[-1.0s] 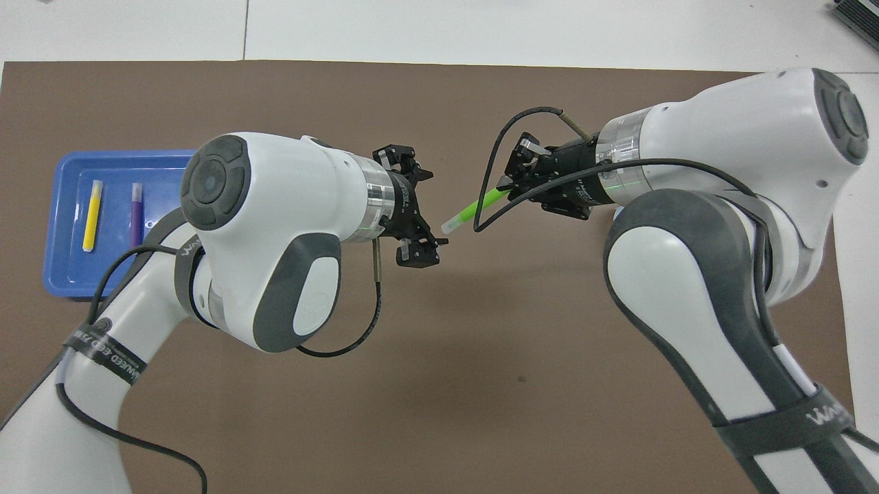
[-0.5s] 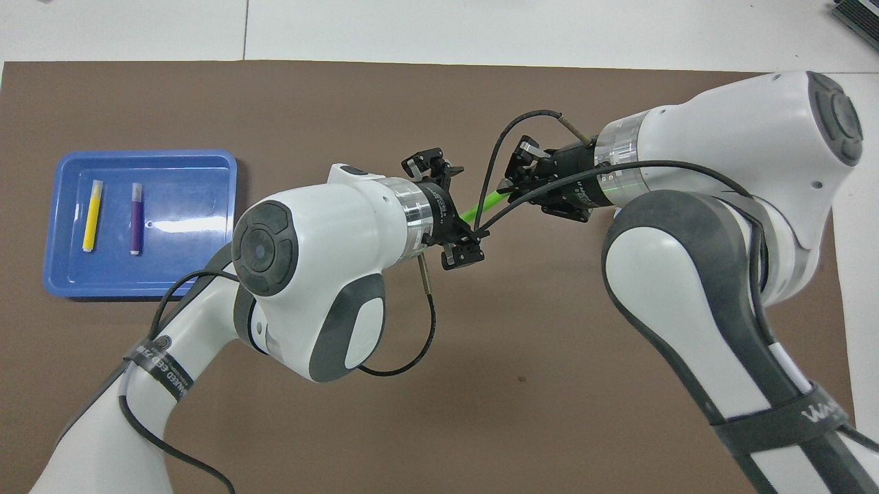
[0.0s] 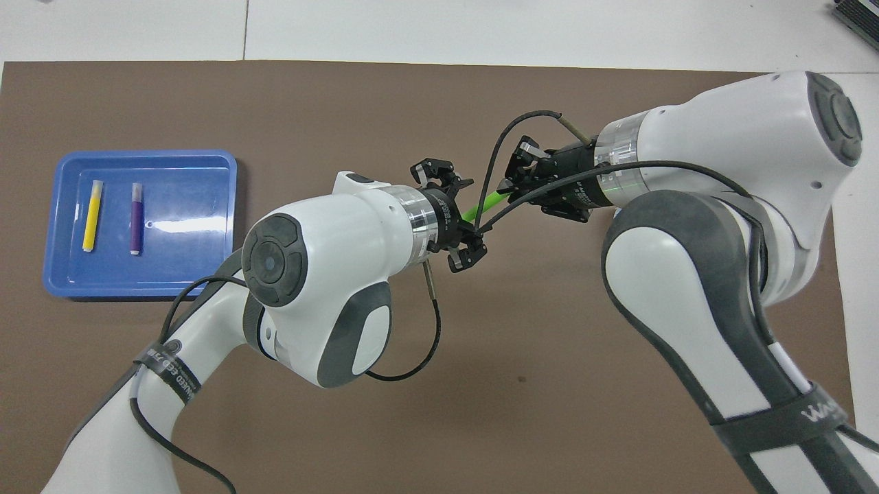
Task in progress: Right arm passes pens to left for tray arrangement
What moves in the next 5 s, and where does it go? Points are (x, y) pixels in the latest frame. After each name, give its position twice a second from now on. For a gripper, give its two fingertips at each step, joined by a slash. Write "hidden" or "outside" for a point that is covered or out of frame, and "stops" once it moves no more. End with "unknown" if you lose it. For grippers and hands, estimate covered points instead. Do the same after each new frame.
green pen: (477, 210) (477, 209) (475, 204) (449, 198) (388, 196) (303, 196) (240, 198) (202, 203) (183, 207) (184, 208) (188, 212)
robot's left gripper: (467, 181)/(485, 222) (476, 194)/(483, 211) (475, 194)/(480, 206) (452, 191)/(455, 202) (384, 189)/(382, 201) (305, 184)/(300, 193) (226, 190)/(218, 196) (183, 199)/(173, 200) (190, 203)/(180, 203) (189, 204)/(180, 203) (197, 207)/(174, 207)
robot's right gripper: (511, 197)/(502, 189) (511, 196)/(502, 189) (510, 197)/(501, 189) (532, 208)/(494, 176) (609, 199)/(558, 175) (721, 196)/(665, 188) (756, 207)/(695, 202) (752, 211)/(690, 207) (780, 228)/(714, 226) (774, 245)/(708, 248) (767, 250)/(701, 254)

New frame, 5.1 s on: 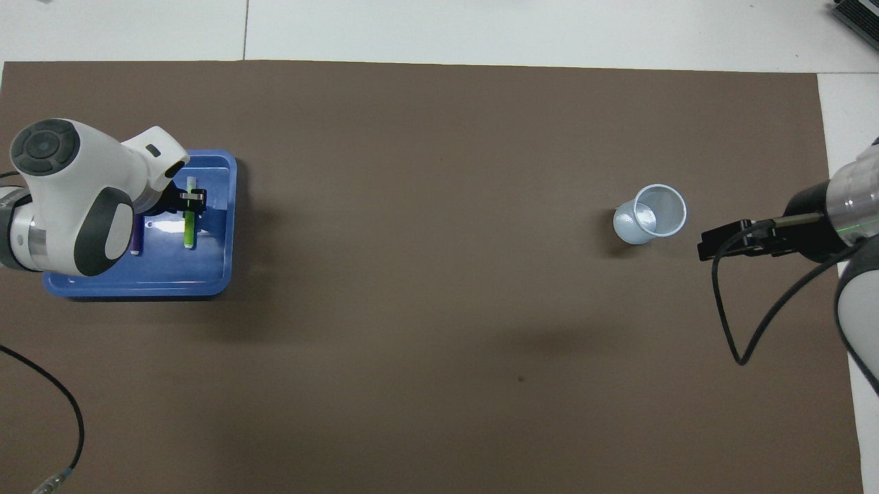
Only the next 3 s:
robot's left gripper: (198, 206)/(174, 206) (195, 193)/(156, 195) (172, 199)/(112, 205) (149, 227)/(76, 237) (159, 246)/(79, 251) (173, 233)/(96, 236) (166, 235)/(88, 239)

